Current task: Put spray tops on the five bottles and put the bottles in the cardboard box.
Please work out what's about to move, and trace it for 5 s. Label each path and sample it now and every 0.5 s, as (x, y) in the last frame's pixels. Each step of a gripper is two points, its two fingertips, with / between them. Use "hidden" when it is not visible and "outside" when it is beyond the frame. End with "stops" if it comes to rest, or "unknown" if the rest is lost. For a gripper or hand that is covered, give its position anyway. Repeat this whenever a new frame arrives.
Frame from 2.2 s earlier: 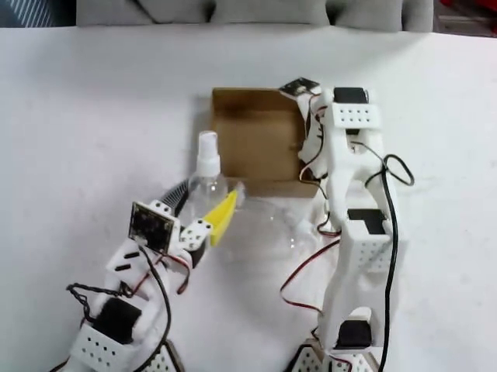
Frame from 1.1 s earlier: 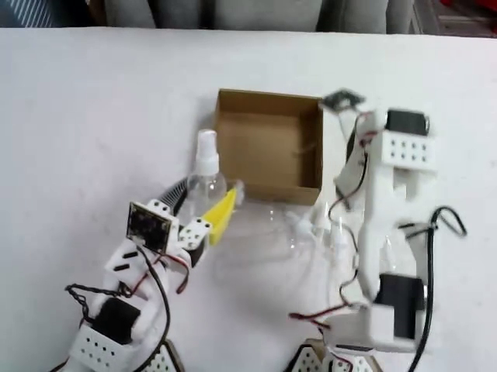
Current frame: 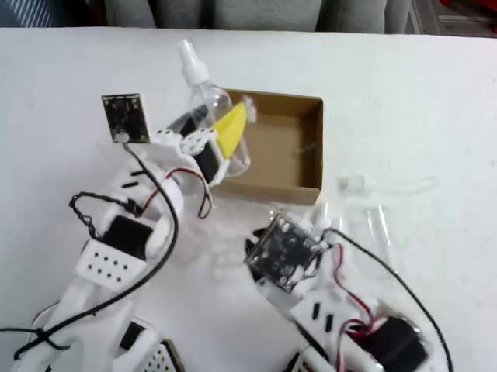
clear bottle with spray top: (216, 112) (232, 129) (246, 146) (249, 155) (252, 167) (247, 179) (237, 160) (226, 136) (227, 110) (230, 93) (230, 94)
left gripper: (207, 108)/(248, 102) (218, 125)/(265, 123) (230, 141)/(280, 143) (239, 147)/(283, 152) (243, 157)/(287, 168) (235, 167)/(284, 181) (226, 148)/(272, 158) (218, 127)/(259, 130) (218, 102)/(255, 102) (219, 89)/(252, 90) (221, 92)/(253, 92)
right gripper: (246, 239)/(255, 231) (245, 224)/(253, 218) (246, 215)/(253, 211) (250, 226)/(256, 220) (246, 237)/(256, 223) (244, 239)/(258, 221) (261, 236)/(272, 223) (280, 235)/(289, 226) (304, 235)/(312, 229) (309, 235)/(318, 229) (309, 235)/(318, 229)

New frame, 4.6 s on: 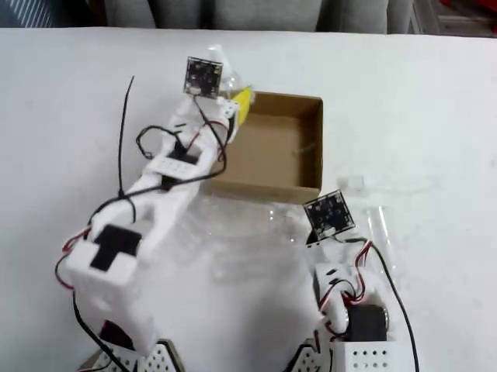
left gripper: (219, 88)/(252, 88) (221, 93)/(253, 93) (221, 93)/(253, 93) (220, 92)/(253, 93) (219, 93)/(258, 96) (219, 93)/(268, 102) (215, 100)/(267, 111) (197, 124)/(255, 136) (179, 148)/(243, 162) (162, 170)/(230, 183) (148, 182)/(211, 184)

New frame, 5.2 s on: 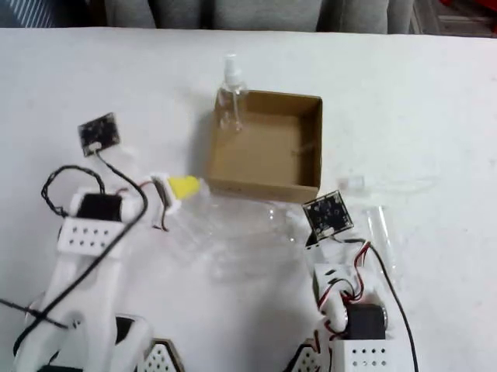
clear plastic bottle: (182, 226) (182, 226) (182, 226) (185, 226) (184, 226) (178, 226) (173, 227) (169, 227) (156, 225) (161, 224) (160, 223)
left gripper: (142, 187)/(203, 184) (138, 184)/(200, 180) (127, 188)/(188, 178) (142, 201)/(200, 193) (141, 199)/(191, 192) (144, 209)/(192, 198) (148, 218)/(193, 202) (150, 218)/(189, 204) (145, 216)/(182, 215) (145, 216)/(191, 216) (145, 214)/(190, 214)

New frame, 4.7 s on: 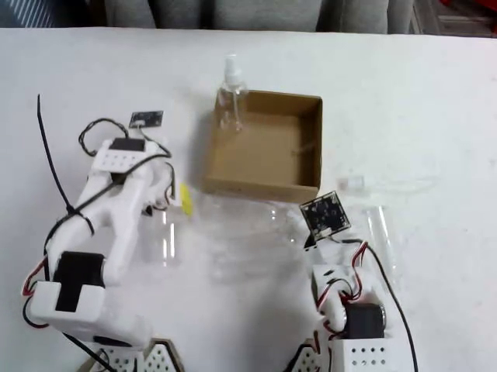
clear plastic bottle: (160, 223) (160, 223) (160, 223) (160, 223) (160, 223) (160, 223) (158, 223) (158, 217) (158, 208) (156, 203) (151, 201)
left gripper: (145, 214)/(190, 214) (145, 214)/(190, 214) (145, 214)/(190, 214) (145, 211)/(190, 211) (143, 207)/(189, 207) (143, 213)/(188, 211) (145, 217)/(185, 216) (144, 210)/(182, 210) (141, 199)/(182, 201) (137, 194)/(180, 195) (132, 192)/(175, 193)
right gripper: (308, 236)/(316, 231) (308, 236)/(316, 231) (308, 236)/(316, 231) (308, 236)/(316, 231) (308, 236)/(316, 231) (308, 236)/(316, 231) (308, 236)/(316, 231) (320, 231)/(329, 227) (341, 223)/(351, 220) (347, 219)/(360, 217) (342, 219)/(359, 217)

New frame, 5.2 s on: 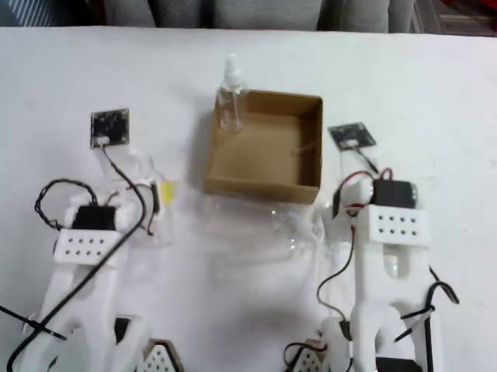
clear plastic bottle: (149, 200) (149, 200) (149, 200) (149, 200) (149, 200) (154, 200) (176, 199) (198, 205) (222, 218) (233, 224) (234, 227)
white spray top: (322, 225) (323, 226) (323, 228) (324, 230) (325, 231) (325, 231) hidden hidden (363, 102) (350, 66) (302, 62)
left gripper: (130, 191)/(173, 191) (130, 191)/(173, 191) (130, 191)/(173, 191) (130, 191)/(173, 191) (130, 191)/(173, 191) (135, 190)/(178, 190) (160, 180)/(205, 184) (179, 179)/(226, 189) (204, 192)/(248, 207) (216, 197)/(258, 217) (218, 199)/(259, 220)
right gripper: (340, 219)/(359, 216) (332, 221)/(352, 219) (323, 224)/(345, 221) (317, 226)/(339, 224) (318, 229)/(337, 226) (323, 228)/(339, 226) (341, 222)/(359, 220) (347, 195)/(369, 191) (345, 130)/(375, 125) (328, 71)/(366, 65) (280, 68)/(317, 60)

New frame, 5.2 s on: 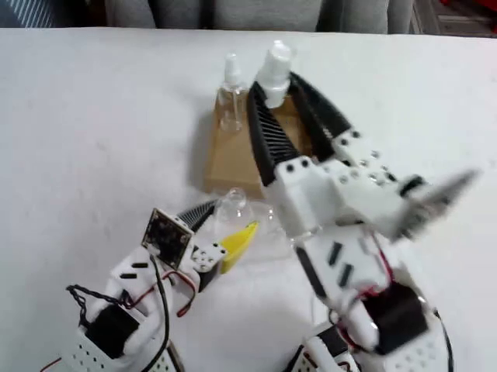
clear plastic bottle: (234, 229) (235, 226) (229, 220) (226, 218) (223, 218) stops
white spray top: (276, 76) (252, 70) (249, 81) (242, 95) (234, 108) (226, 122) (226, 137) (229, 152) (231, 167) (225, 168) (218, 168)
left gripper: (219, 200)/(259, 222) (218, 197)/(260, 217) (214, 193)/(256, 209) (212, 191)/(253, 208) (210, 189)/(250, 209) (208, 188)/(247, 209) stops
right gripper: (256, 81)/(290, 72) (236, 74)/(266, 66) (233, 86)/(262, 78) (227, 100)/(255, 91) (220, 113)/(246, 104) (213, 127)/(238, 117) (215, 139)/(243, 128) (220, 151)/(251, 138) (224, 163)/(259, 147) (230, 151)/(252, 142) (235, 140)/(244, 137)

